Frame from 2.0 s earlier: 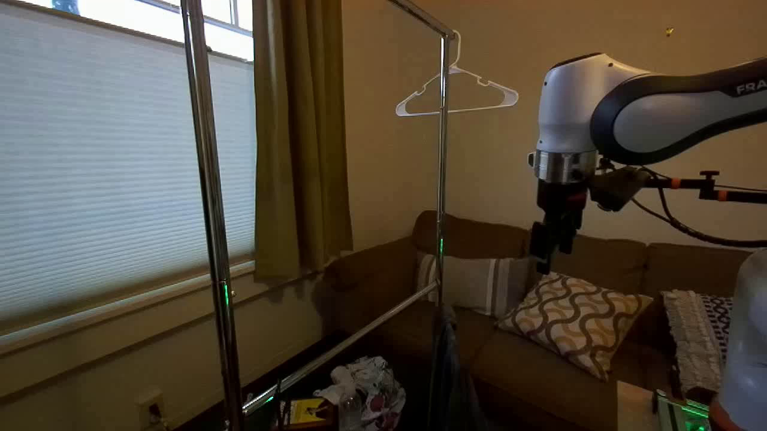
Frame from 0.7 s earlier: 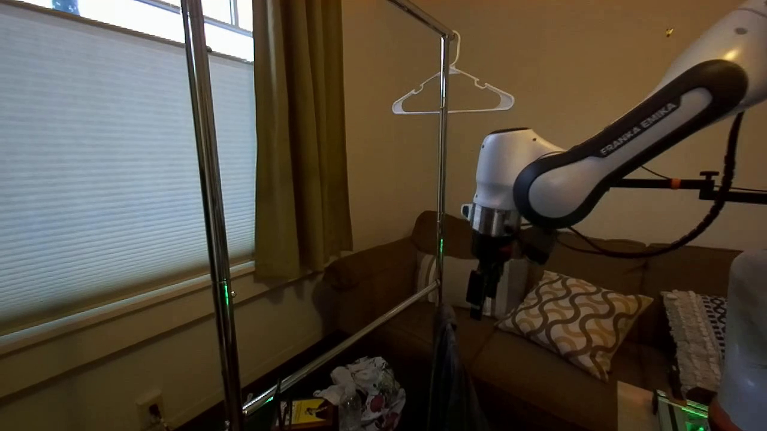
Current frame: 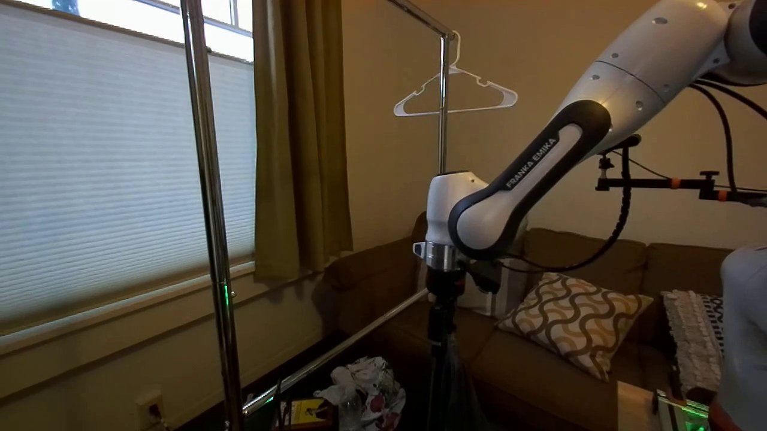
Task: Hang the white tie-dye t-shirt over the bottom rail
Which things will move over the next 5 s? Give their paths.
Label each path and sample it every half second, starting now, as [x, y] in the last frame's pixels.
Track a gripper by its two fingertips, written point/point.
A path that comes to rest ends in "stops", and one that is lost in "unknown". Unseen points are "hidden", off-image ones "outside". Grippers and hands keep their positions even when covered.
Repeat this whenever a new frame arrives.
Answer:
gripper: [447, 333]/[439, 354] [419, 383]/[404, 405] outside outside outside outside outside outside outside [409, 412]/[381, 404] [404, 415]/[376, 406]

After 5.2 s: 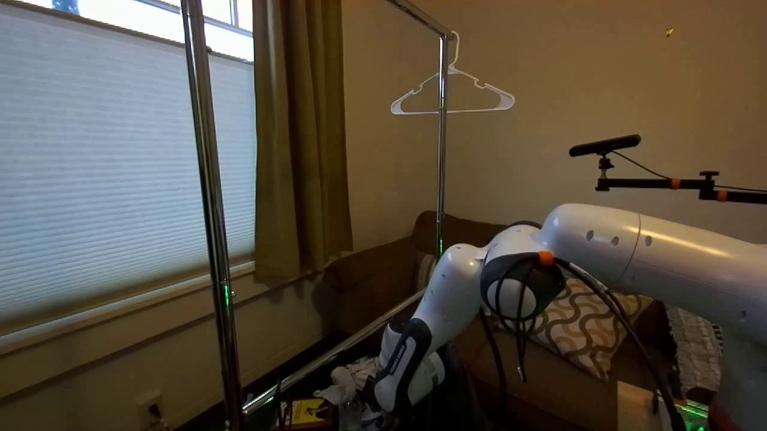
white patterned t-shirt: [364, 394] [364, 394] [364, 394] [363, 395] [364, 397] [375, 410] [382, 419] [390, 419] [405, 409] [418, 391] [416, 385]
gripper: [399, 414]/[372, 404] [398, 409]/[374, 397] [394, 400]/[383, 394] [389, 398]/[388, 397] [388, 408]/[388, 408] outside outside outside [427, 370]/[426, 370] [433, 335]/[433, 335] [430, 327]/[429, 327]

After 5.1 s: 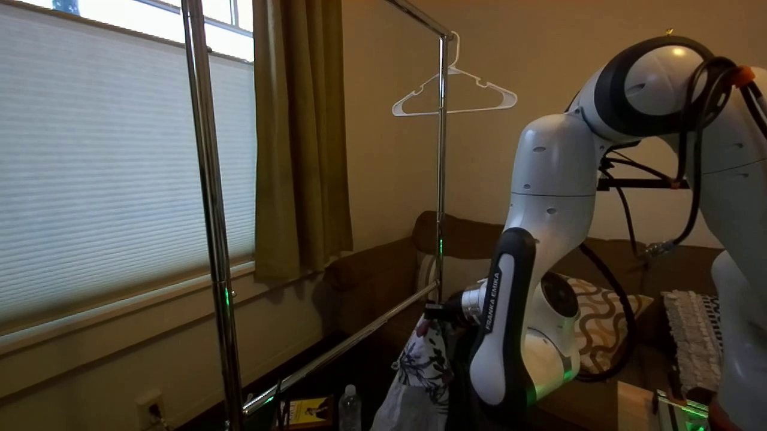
white patterned t-shirt: [416, 383] [416, 339] [416, 295] [413, 219] [379, 202] [352, 249] [354, 330] [362, 365] [363, 370] [357, 380] [354, 383]
gripper: [426, 316]/[425, 316] [420, 246]/[419, 246] [418, 219]/[417, 219] [410, 121]/[409, 121] [380, 84]/[380, 84] [347, 155]/[347, 155] [365, 248]/[364, 248] [399, 343]/[398, 343] [399, 373]/[399, 373] outside outside

